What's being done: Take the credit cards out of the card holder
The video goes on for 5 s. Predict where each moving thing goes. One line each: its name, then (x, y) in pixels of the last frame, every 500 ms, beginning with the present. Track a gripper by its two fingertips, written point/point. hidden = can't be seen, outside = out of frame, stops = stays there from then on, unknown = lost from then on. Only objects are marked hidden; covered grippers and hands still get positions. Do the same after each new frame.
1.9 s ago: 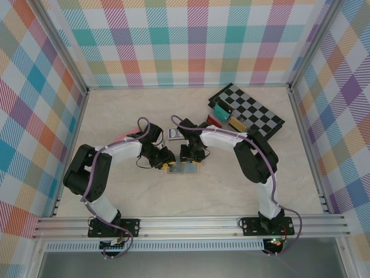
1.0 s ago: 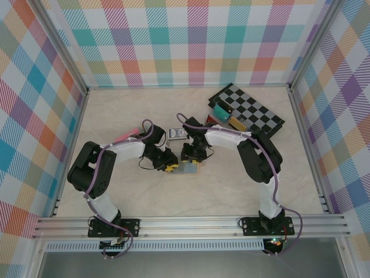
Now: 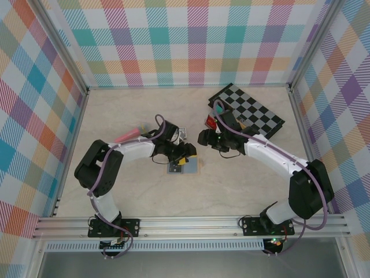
robot's left gripper: (188, 158)/(195, 160) (183, 160)/(192, 161) (156, 158)/(166, 158) (163, 160)/(168, 160) (167, 163)/(169, 163) stops
robot's right gripper: (202, 136)/(214, 140) (201, 137)/(213, 140) (181, 148)/(187, 150) (181, 155)/(183, 156) (181, 157)/(183, 158) (180, 157)/(182, 158) (181, 159)/(183, 159) (179, 158)/(181, 159) (181, 158)/(181, 158) (185, 156)/(185, 156) (183, 158)/(186, 159)

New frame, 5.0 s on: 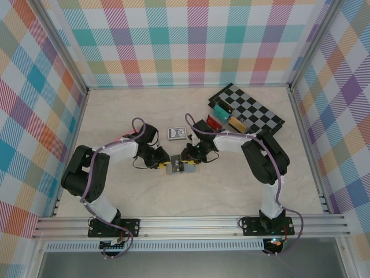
black credit card: (177, 163) (177, 164) (177, 164) (178, 163) (182, 155) (179, 144) (176, 137) (174, 131) (174, 129) (189, 114) (211, 98)
robot's left gripper: (164, 164)/(167, 164) (169, 162)/(170, 162) (168, 164)/(170, 164) (168, 164)/(170, 164) (165, 160)/(172, 160) (167, 142)/(178, 142) (174, 135)/(176, 135) (173, 128)/(173, 128) (174, 127)/(174, 127) (163, 135)/(174, 133) (151, 144)/(168, 144)
robot's right gripper: (182, 158)/(186, 159) (182, 158)/(185, 159) (181, 160)/(184, 160) (182, 160)/(182, 160) (189, 150)/(189, 150) (185, 139)/(185, 139) (182, 132)/(182, 132) (181, 128)/(182, 131) (181, 126)/(181, 127) (192, 115)/(192, 115) (220, 93)/(220, 93)

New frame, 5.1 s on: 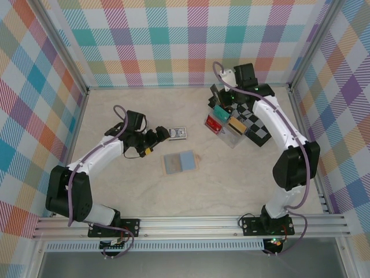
black credit card: (216, 94) (220, 99) (223, 104) (225, 106) (225, 107) hidden (225, 107) stops
robot's left gripper: (151, 144)/(168, 144) (151, 146)/(168, 146) (153, 147)/(169, 147) (154, 148)/(170, 147) (153, 148)/(169, 146) (149, 151)/(165, 150) (142, 160)/(159, 159) (137, 163)/(155, 162) (141, 162)/(157, 160) (153, 162)/(160, 161) (164, 164)/(167, 164)
robot's right gripper: (223, 92)/(223, 92) (232, 98)/(232, 98) (231, 101)/(231, 101) (233, 102)/(233, 102) (231, 99)/(233, 98) (222, 101)/(231, 100) (181, 142)/(193, 139) (175, 159)/(188, 155) (177, 160)/(190, 155) (179, 159)/(190, 155) (180, 159)/(190, 155)

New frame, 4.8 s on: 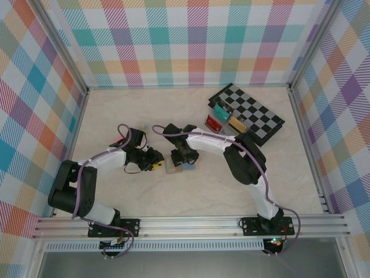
robot's left gripper: (159, 163)/(163, 163) (167, 165)/(170, 165) (169, 164)/(172, 164) (171, 163)/(174, 162) (185, 156)/(190, 156) (179, 157)/(186, 158) (158, 159)/(164, 158) (162, 158)/(167, 158) (165, 160)/(169, 160) stops
robot's right gripper: (179, 159)/(190, 155) (180, 158)/(190, 155) (179, 158)/(188, 156) (178, 143)/(189, 143) (188, 138)/(201, 138) (189, 138)/(201, 138) (179, 149)/(187, 150) (179, 152)/(183, 153) (178, 154)/(182, 154) stops

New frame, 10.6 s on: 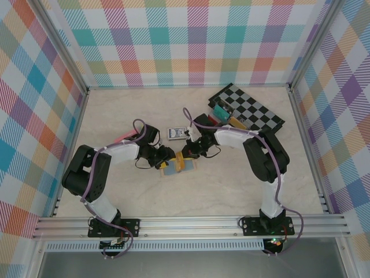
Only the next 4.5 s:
orange credit card: (179, 162) (183, 154) (180, 146) (179, 140) (178, 138) (195, 124) (221, 122) (229, 122) (233, 123) (236, 125)
robot's left gripper: (167, 162)/(174, 162) (166, 155)/(177, 154) (174, 143)/(178, 142) (176, 138)/(176, 138) (175, 136)/(175, 136) (156, 141)/(170, 142) (137, 151)/(156, 154) (136, 151)/(156, 155) (138, 152)/(157, 156) (140, 152)/(159, 156)
robot's right gripper: (183, 155)/(183, 155) (187, 148)/(187, 148) (185, 141)/(185, 141) (183, 135)/(184, 136) (180, 134)/(180, 135) (196, 122)/(196, 122) (229, 121)/(229, 121) (239, 116)/(239, 116) (238, 118)/(238, 118) (243, 120)/(243, 120)

